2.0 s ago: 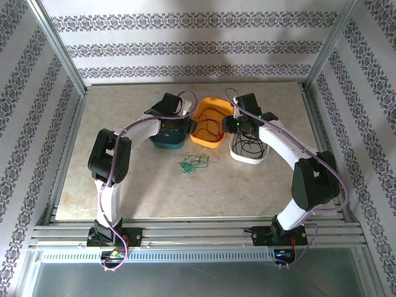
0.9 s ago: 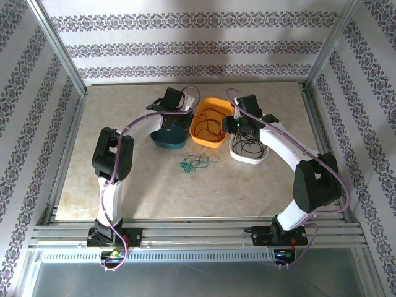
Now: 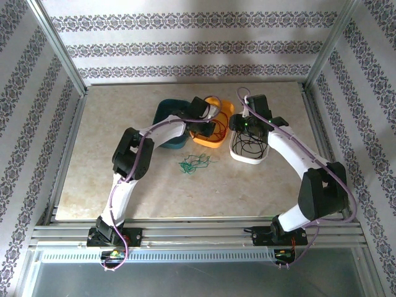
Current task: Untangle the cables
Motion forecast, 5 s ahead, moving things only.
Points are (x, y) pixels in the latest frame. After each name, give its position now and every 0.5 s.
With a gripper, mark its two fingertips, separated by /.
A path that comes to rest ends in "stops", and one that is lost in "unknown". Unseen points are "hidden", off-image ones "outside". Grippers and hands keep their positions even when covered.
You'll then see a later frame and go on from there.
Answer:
green cable: (199, 162) (199, 162) (199, 162) (199, 162) (199, 162) (201, 165) (209, 166) (212, 166) (211, 164) (215, 160) (219, 155)
green cable: (196, 163) (196, 163) (196, 163) (196, 163) (196, 164) (199, 167) (206, 167) (209, 166) (208, 165) (210, 162) (213, 159)
green cable: (189, 166) (189, 166) (189, 166) (190, 166) (193, 165) (196, 168) (200, 168) stops
white bin with black cables: (251, 137) (251, 137) (251, 137) (251, 137) (251, 137) (251, 137) (251, 137) (254, 136) (259, 132) (258, 134) (258, 136)
robot's left gripper: (211, 130)/(211, 130) (205, 122)/(216, 126) (183, 126)/(201, 132) (166, 160)/(182, 165) (175, 160)/(187, 165) (187, 159)/(196, 164) (192, 158)/(200, 161) (168, 150)/(187, 156) (175, 155)/(193, 160) (186, 154)/(202, 159) (195, 156)/(198, 157)
robot's right gripper: (232, 123)/(239, 124) (233, 123)/(241, 124) (206, 151)/(213, 149) (191, 167)/(197, 165) (199, 171)/(205, 169) (202, 173)/(207, 171) (208, 157)/(215, 156) (221, 157)/(229, 157) (220, 158)/(228, 158) (220, 167)/(228, 166) (224, 168)/(224, 168)

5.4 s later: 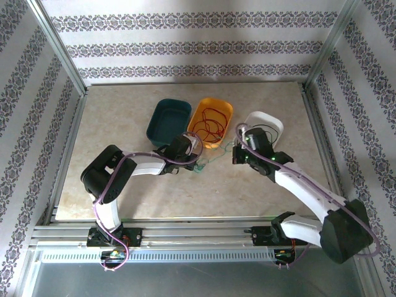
green cable: (223, 152) (234, 141) (245, 131) (223, 140) (216, 145) (212, 150) (208, 148) (204, 139) (198, 136) (186, 135) (171, 121)
green cable: (215, 157) (221, 152) (226, 147) (224, 153) (217, 152) (213, 154) (212, 155) (210, 149) (212, 154) (223, 178) (223, 178)
green cable: (199, 166) (193, 169) (188, 172) (212, 158) (210, 155) (206, 156) (205, 156) (203, 155) (204, 157) (206, 166) (207, 168)
robot's left gripper: (194, 159)/(194, 159) (188, 162)/(188, 162) (182, 162)/(184, 163) (191, 148)/(202, 155) (206, 148)/(214, 155) (202, 133)/(211, 138) (210, 132)/(210, 132) (190, 126)/(191, 126) (184, 126)/(185, 126) (181, 127)/(182, 127) (154, 116)/(155, 115)
robot's right gripper: (235, 151)/(235, 151) (253, 142)/(253, 142) (256, 137)/(256, 137) (233, 143)/(233, 143) (221, 145)/(221, 145) (220, 148)/(220, 148) (219, 148)/(219, 148) (233, 143)/(233, 143) (230, 151)/(237, 152) (218, 154)/(226, 154) (223, 148)/(231, 148)

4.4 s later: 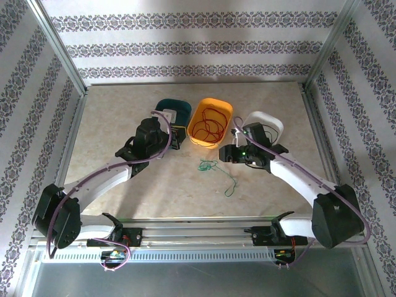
green cable: (190, 137) (171, 125) (168, 106) (170, 108) (173, 116) stops
green cable: (223, 178) (223, 178) (223, 178) (223, 178) (223, 178) (223, 178) (223, 178) (224, 179) (226, 178) (227, 163) (209, 135)
robot's left gripper: (184, 129)/(185, 129) (154, 119)/(155, 119) (149, 107)/(149, 107) (148, 114)/(149, 114) (155, 120)/(161, 105) (166, 118)/(185, 109) (200, 155)/(216, 169) (200, 160)/(212, 173) (198, 162)/(211, 175) (192, 142)/(205, 149) (152, 137)/(170, 133)
robot's right gripper: (220, 154)/(228, 154) (223, 148)/(231, 148) (223, 148)/(232, 149) (223, 150)/(232, 150) (224, 151)/(232, 150) (220, 160)/(229, 159) (224, 184)/(234, 182) (232, 191)/(238, 190) (239, 182)/(239, 182) (242, 169)/(242, 169) (227, 137)/(227, 137)

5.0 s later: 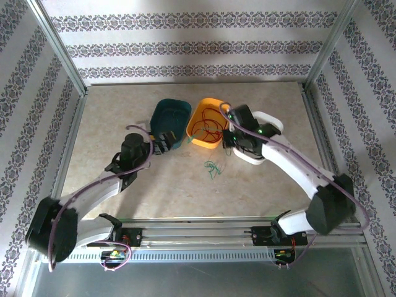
green cable: (209, 135) (178, 123) (163, 124) (165, 124) stops
green cable: (213, 169) (213, 169) (213, 169) (213, 169) (213, 169) (213, 169) (213, 169) (211, 164) (210, 157) (210, 150) (201, 137)
robot's left gripper: (154, 137)/(171, 134) (105, 149)/(125, 135) (106, 152)/(126, 138) (117, 148)/(137, 137) (158, 142)/(180, 145) (167, 149)/(188, 155) (168, 148)/(189, 154) (185, 150)/(201, 157) (197, 148)/(205, 152) (202, 149)/(202, 149) (194, 143)/(194, 143)
robot's right gripper: (227, 138)/(227, 138) (200, 109)/(200, 109) (182, 107)/(182, 107) (174, 108)/(178, 103) (196, 119)/(202, 115) (207, 166)/(213, 163) (212, 166)/(212, 166) (215, 154)/(215, 154) (213, 157)/(213, 157) (222, 148)/(222, 148) (232, 137)/(237, 138)

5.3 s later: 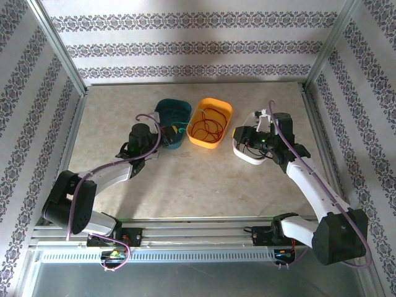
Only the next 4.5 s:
green cable: (186, 124) (174, 117) (170, 121) stops
robot's left gripper: (175, 128)/(175, 128) (156, 118)/(163, 114) (141, 113)/(161, 105) (108, 132)/(132, 125) (96, 145)/(118, 137) (106, 147)/(128, 143) (112, 140)/(134, 139) stops
robot's right gripper: (233, 132)/(239, 134) (234, 137)/(239, 139) (251, 134)/(261, 136) (270, 132)/(283, 134) (267, 137)/(290, 141) (263, 134)/(285, 137) (258, 133)/(280, 134) stops

